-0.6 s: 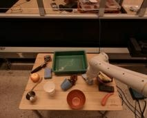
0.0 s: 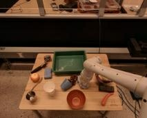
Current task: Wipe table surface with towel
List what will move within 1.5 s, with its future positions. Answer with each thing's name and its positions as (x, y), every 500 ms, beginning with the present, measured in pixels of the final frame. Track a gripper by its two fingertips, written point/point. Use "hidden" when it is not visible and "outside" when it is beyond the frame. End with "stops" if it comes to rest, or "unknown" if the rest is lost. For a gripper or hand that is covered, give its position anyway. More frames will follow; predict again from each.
blue-grey towel: (83, 83) (87, 87) (92, 89) (93, 89)
robot's right gripper: (83, 83)/(80, 81) (88, 89)/(85, 86) (94, 90)/(91, 87) (95, 91)/(90, 86)

